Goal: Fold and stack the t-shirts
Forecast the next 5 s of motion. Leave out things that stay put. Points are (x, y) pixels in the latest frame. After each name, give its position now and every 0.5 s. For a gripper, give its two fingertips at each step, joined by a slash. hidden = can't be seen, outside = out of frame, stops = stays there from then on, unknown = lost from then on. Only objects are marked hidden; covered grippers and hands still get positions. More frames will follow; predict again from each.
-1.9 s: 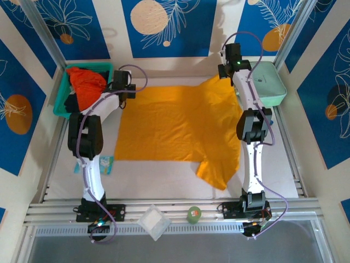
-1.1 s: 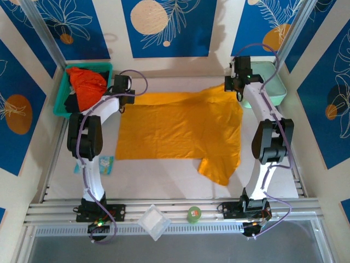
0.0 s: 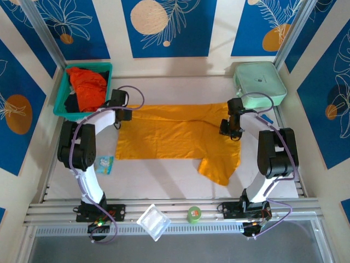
robot's left gripper: (117, 113)/(127, 114) (105, 103)/(122, 104) (97, 107)/(116, 105) (98, 110)/(117, 109) (98, 110)/(117, 109) (98, 110)/(117, 108) (101, 112)/(120, 111) (112, 121)/(124, 119) (115, 146)/(126, 143) (120, 150)/(129, 148) (122, 149)/(132, 146)
robot's right gripper: (224, 133)/(229, 134) (220, 122)/(230, 124) (210, 113)/(216, 113) (210, 114)/(214, 114) (212, 114)/(212, 114) (207, 118)/(207, 118) (204, 131)/(210, 132) (229, 124)/(235, 126) (246, 132)/(249, 135) (240, 134)/(244, 137) (236, 135)/(240, 137)

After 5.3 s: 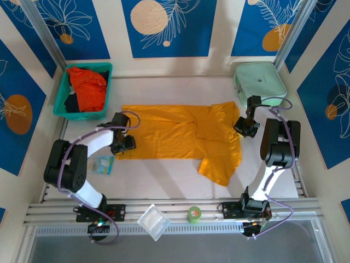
robot's left gripper: (123, 149)/(132, 147) (120, 150)/(130, 148) (112, 145)/(125, 143) (113, 160)/(120, 158) (116, 162)/(122, 159) (116, 160)/(122, 157) (118, 158)/(120, 157) (119, 157)/(120, 156) (122, 150)/(122, 150) (120, 151)/(120, 151) (120, 153)/(120, 153)
robot's right gripper: (241, 135)/(241, 135) (249, 135)/(252, 136) (248, 125)/(257, 128) (235, 123)/(244, 125) (232, 125)/(241, 126) (232, 125)/(241, 126) (232, 125)/(241, 127) (231, 121)/(240, 122) (215, 131)/(222, 123) (229, 188)/(226, 177) (227, 189)/(224, 181)

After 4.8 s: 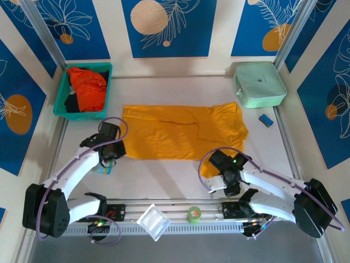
orange-yellow t-shirt: (186, 136) (187, 139) (188, 139) (185, 135) (185, 131) (184, 128) stops
robot's left gripper: (119, 153)/(120, 153) (120, 154)/(120, 154) (119, 155)/(119, 155) (117, 150)/(117, 149) (117, 137)/(118, 137) (121, 132)/(121, 132) (118, 133)/(121, 132) (111, 132)/(127, 129) (107, 121)/(126, 117) (106, 125)/(126, 121) (106, 125)/(126, 122)
robot's right gripper: (230, 191)/(226, 181) (227, 186)/(227, 186) (234, 181)/(234, 181) (229, 146)/(229, 145) (227, 119)/(227, 118) (224, 114)/(224, 114) (224, 109)/(224, 109) (227, 109)/(230, 107) (213, 132)/(219, 134) (210, 129)/(218, 132) (203, 115)/(210, 117)

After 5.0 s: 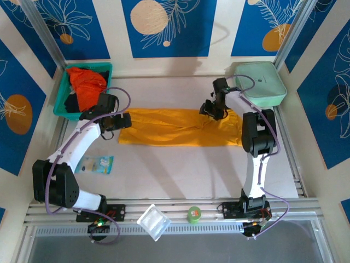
orange-yellow t-shirt: (184, 127) (184, 127) (184, 127) (183, 128) (179, 131) (172, 133) (168, 136) (169, 139) (168, 140) (169, 139) (174, 136)
robot's left gripper: (106, 125)/(126, 122) (110, 127)/(129, 124) (133, 113)/(137, 113) (141, 116)/(143, 116) (134, 126)/(136, 126) (133, 143)/(136, 142) (139, 158)/(143, 157) (147, 169)/(156, 167) (142, 162)/(147, 161) (137, 178)/(141, 177) (157, 177)/(161, 175)
robot's right gripper: (203, 115)/(210, 118) (197, 107)/(203, 110) (217, 109)/(220, 110) (235, 134)/(235, 134) (233, 140)/(233, 140) (223, 119)/(223, 119) (202, 101)/(202, 101) (195, 99)/(196, 99) (199, 111)/(199, 111) (190, 118)/(190, 119) (193, 108)/(193, 108)

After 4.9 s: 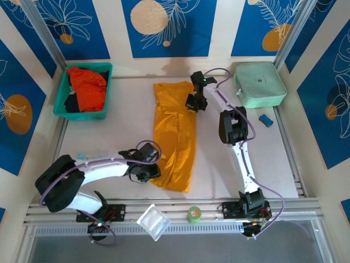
robot's left gripper: (154, 178)/(158, 176) (160, 175)/(166, 173) (158, 172)/(166, 170) (156, 177)/(163, 174) (144, 177)/(152, 174) (133, 174)/(142, 171) (132, 174)/(141, 171) (131, 174)/(141, 171) (132, 174)/(141, 172) (138, 174)/(148, 173) (151, 170)/(160, 169)
robot's right gripper: (192, 111)/(192, 111) (194, 107)/(194, 107) (195, 110)/(200, 112) (182, 146)/(188, 145) (171, 171)/(176, 169) (161, 178)/(166, 176) (163, 179)/(167, 177) (166, 177)/(166, 177) (179, 180)/(179, 180) (181, 176)/(188, 175) (195, 171)/(196, 171)

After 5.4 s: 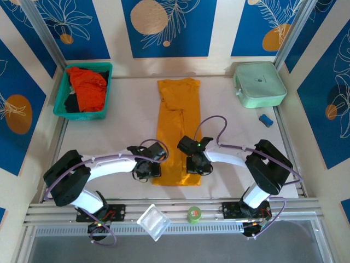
robot's left gripper: (147, 175)/(156, 173) (154, 118)/(175, 124) (166, 131)/(166, 149) (159, 155)/(151, 172) (159, 160)/(149, 178) (160, 170)/(148, 184) (160, 175)/(150, 185) (158, 179)/(149, 188) (158, 181)/(150, 189) (160, 181)/(155, 186) (157, 182)/(157, 183)
robot's right gripper: (197, 171)/(198, 171) (193, 139)/(206, 132) (216, 184)/(213, 167) (207, 188)/(202, 177) (201, 186)/(197, 176) (202, 188)/(197, 178) (202, 187)/(199, 180) (202, 187)/(199, 180) (202, 187)/(199, 180) (202, 186)/(199, 180) (199, 181)/(199, 181)

